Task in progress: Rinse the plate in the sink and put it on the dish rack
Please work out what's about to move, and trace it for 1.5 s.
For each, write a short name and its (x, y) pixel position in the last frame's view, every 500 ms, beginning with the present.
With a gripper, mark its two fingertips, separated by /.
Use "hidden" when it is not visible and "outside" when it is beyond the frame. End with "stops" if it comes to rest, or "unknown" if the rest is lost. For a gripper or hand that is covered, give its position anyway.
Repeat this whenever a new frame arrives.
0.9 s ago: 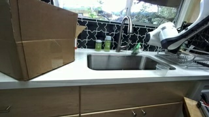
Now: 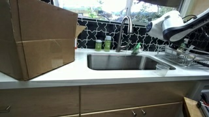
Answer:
gripper: (187, 36)/(181, 47) (187, 34)/(177, 44) (177, 34)/(168, 43) (175, 35)/(165, 43)

